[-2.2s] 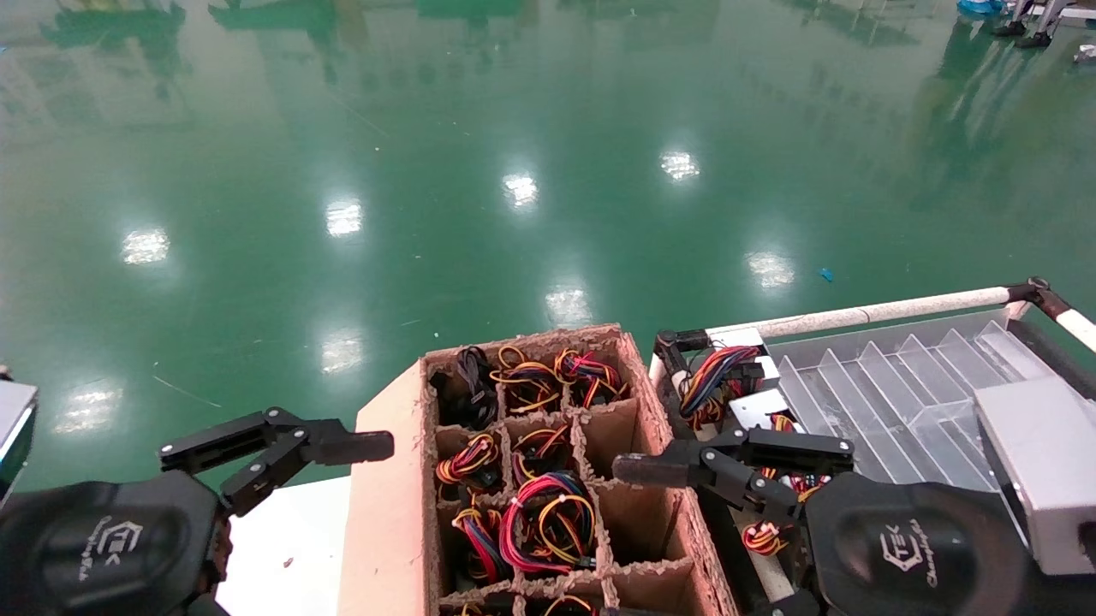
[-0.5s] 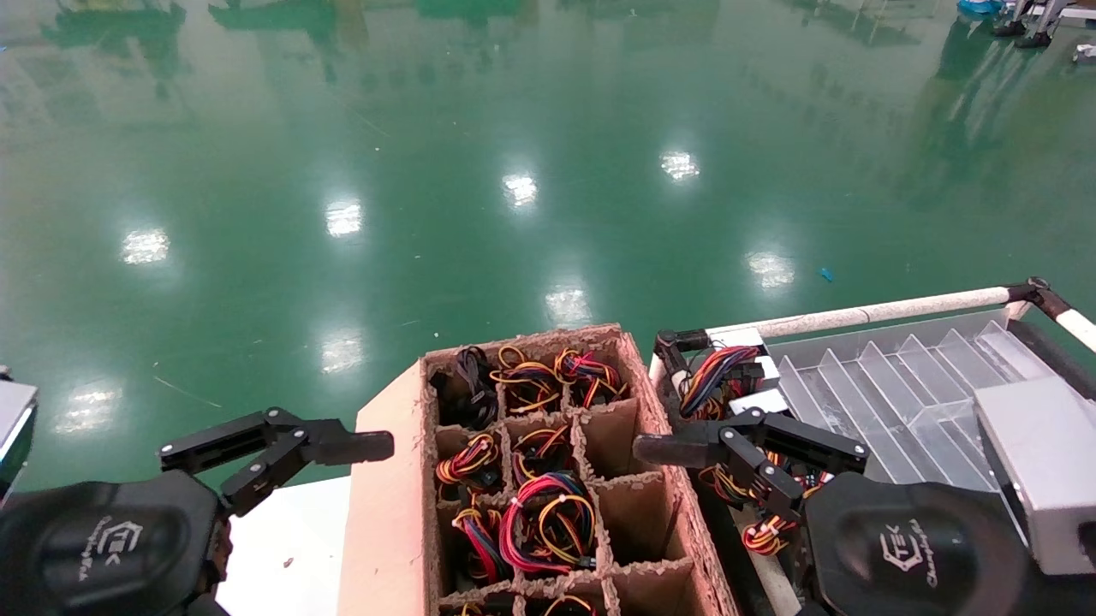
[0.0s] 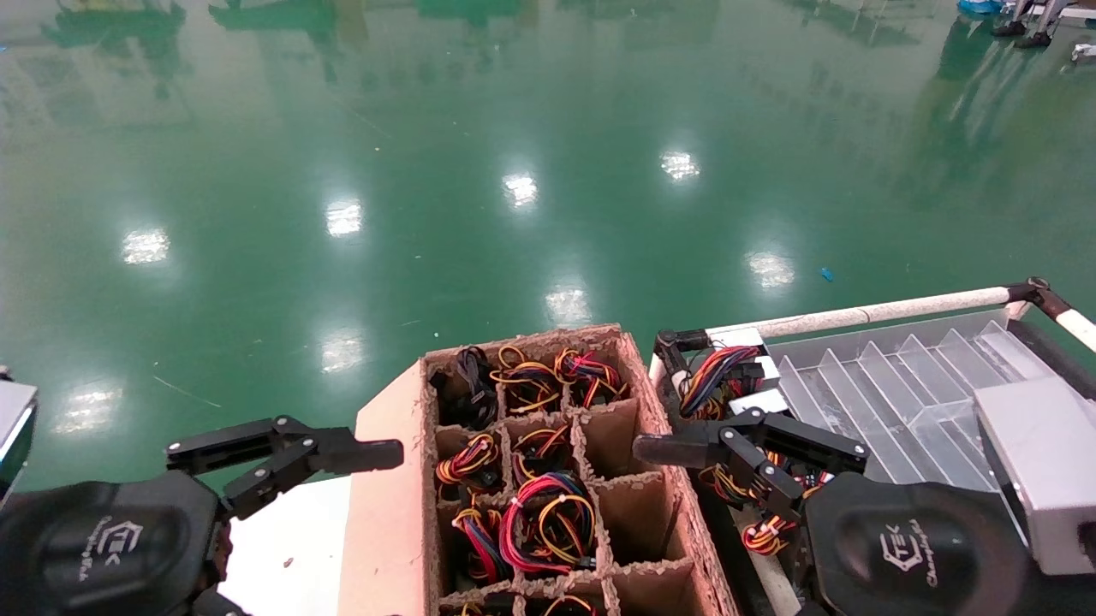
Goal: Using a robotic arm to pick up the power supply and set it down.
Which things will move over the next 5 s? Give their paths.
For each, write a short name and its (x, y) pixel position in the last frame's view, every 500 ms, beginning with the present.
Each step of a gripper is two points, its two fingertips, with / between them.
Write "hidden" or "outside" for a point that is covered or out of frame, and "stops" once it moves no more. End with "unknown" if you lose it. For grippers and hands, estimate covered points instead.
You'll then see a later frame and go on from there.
gray power supply with colored cables: (591, 394) (591, 394) (591, 394) (591, 394) (591, 394) (591, 394) (598, 362) (606, 326) (755, 244) (928, 270) (994, 418)
robot's left gripper: outside/(397, 449) (413, 587)/(413, 473) (423, 543)/(423, 506) (424, 529)/(424, 519) (424, 529)/(424, 519) (424, 530)/(424, 518) (422, 553)/(421, 498) (408, 599)/(409, 465) outside/(394, 446) stops
robot's right gripper: outside/(650, 486) (678, 515)/(695, 414) (644, 417)/(659, 341) (596, 401)/(600, 334) (590, 392)/(593, 343) (588, 385)/(589, 363) (590, 361)/(591, 355) (615, 268)/(616, 264) (767, 117)/(770, 111) (1002, 140)/(1006, 133) (1069, 321)/(1071, 314)

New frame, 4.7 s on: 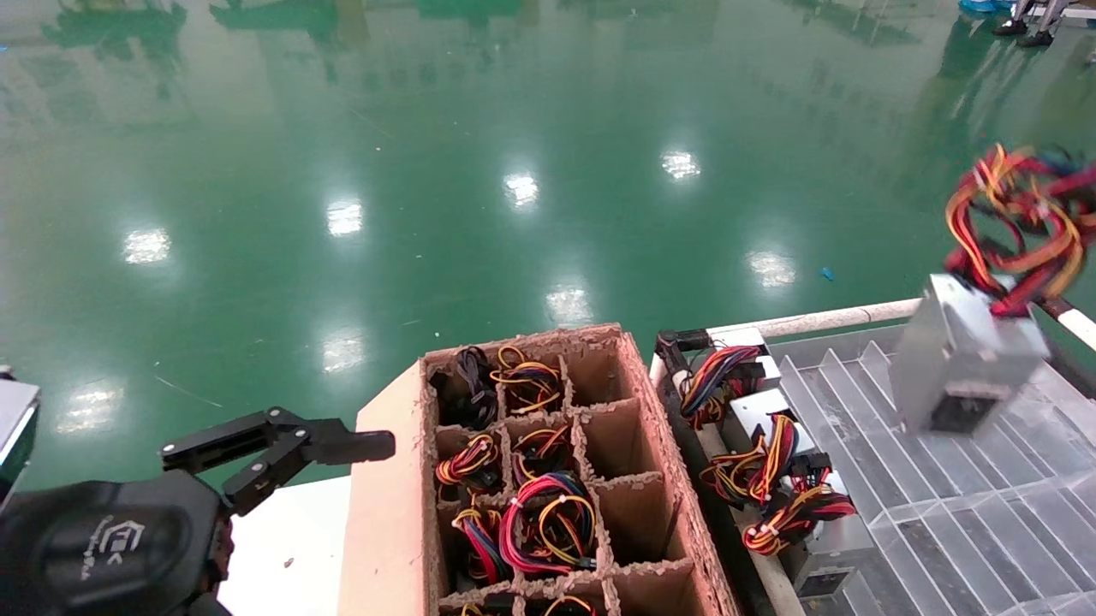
gray power supply with colored cables: (983, 311) (1002, 489) (980, 531) (962, 568) (923, 593) (904, 605) (893, 608) (883, 610) (873, 611) (861, 610) (848, 610)
robot's right gripper: (1047, 209)/(1050, 203) (1069, 384)/(1070, 378) (1053, 464)/(1052, 457) (1023, 511)/(1021, 503) (978, 559)/(975, 551) outside/(964, 609) outside outside outside outside outside

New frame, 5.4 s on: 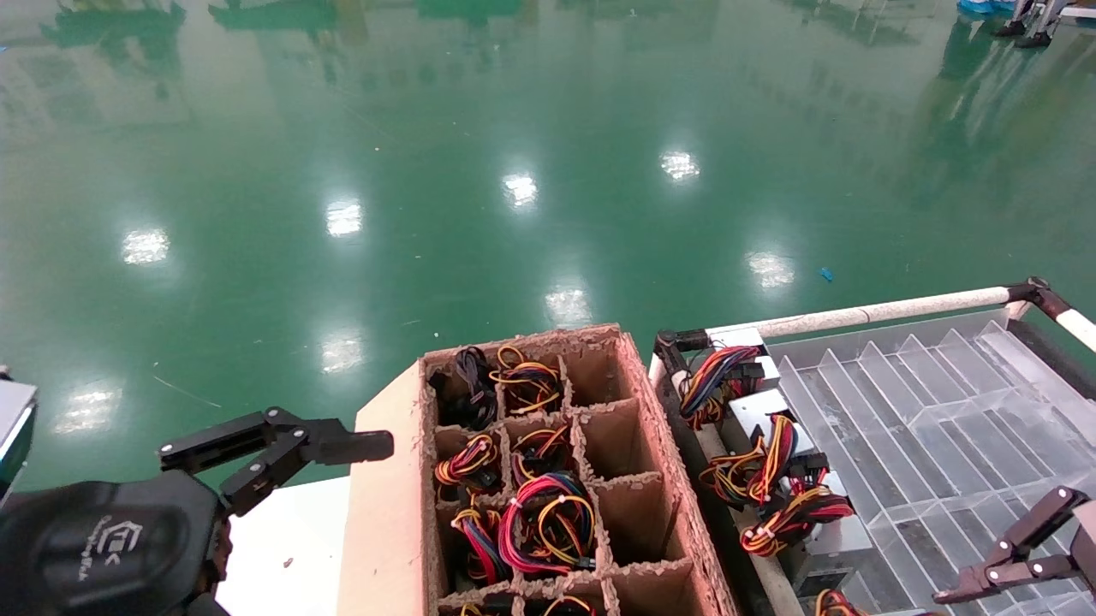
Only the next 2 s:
robot's right gripper: outside outside/(899, 613) outside/(747, 591) outside/(650, 574) outside/(615, 537)

